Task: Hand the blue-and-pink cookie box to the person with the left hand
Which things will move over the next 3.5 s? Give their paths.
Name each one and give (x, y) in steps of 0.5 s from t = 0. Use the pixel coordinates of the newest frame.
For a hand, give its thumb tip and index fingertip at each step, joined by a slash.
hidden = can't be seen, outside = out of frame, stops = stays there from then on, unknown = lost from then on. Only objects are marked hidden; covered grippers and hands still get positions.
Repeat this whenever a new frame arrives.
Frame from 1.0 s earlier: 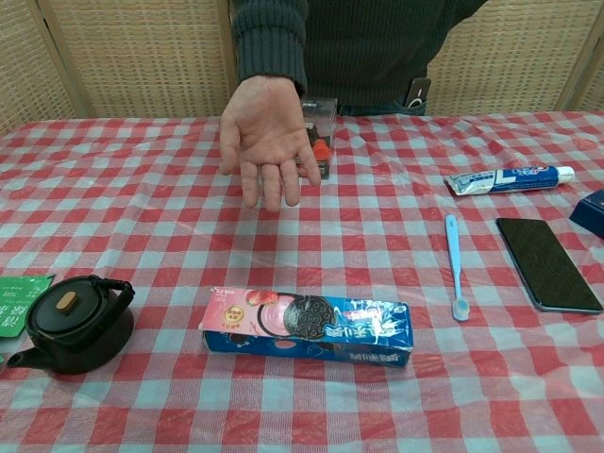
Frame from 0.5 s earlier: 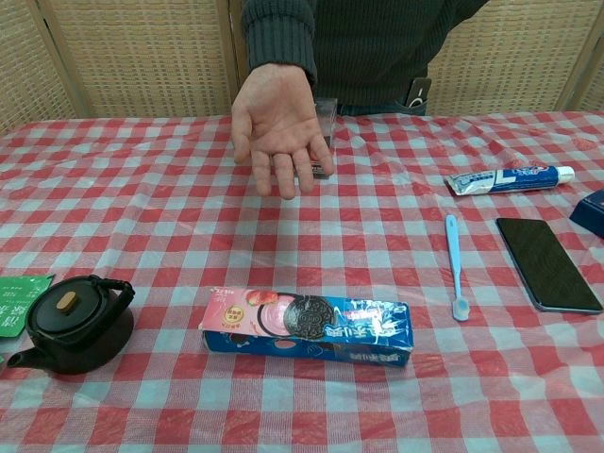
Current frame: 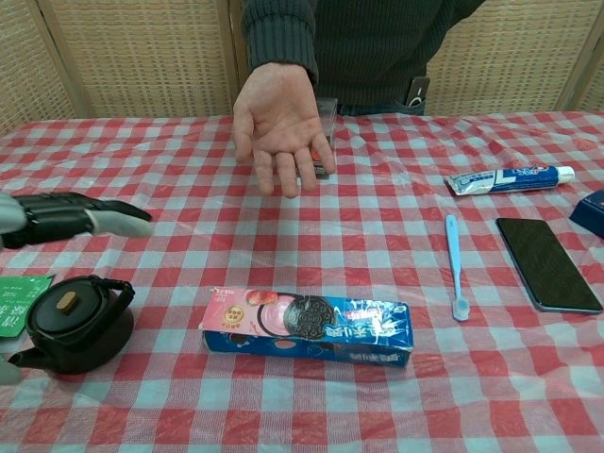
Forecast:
blue-and-pink cookie box: (307, 327) (307, 327) (307, 327) (326, 312) (297, 120) (246, 111) (247, 122) (248, 126)
five-fingered robot hand: (20, 376)/(151, 230) (204, 362)/(297, 248) (275, 362)/(325, 297) (293, 332)/(327, 277) (263, 153)/(291, 83) (220, 108)/(243, 46) (210, 73)/(243, 0) outside
human hand: (242, 161)/(267, 194) (243, 164)/(269, 195) (245, 163)/(270, 193) (245, 166)/(269, 195) (243, 164)/(268, 197) (219, 160)/(243, 178) (218, 159)/(238, 167) (221, 161)/(241, 171)

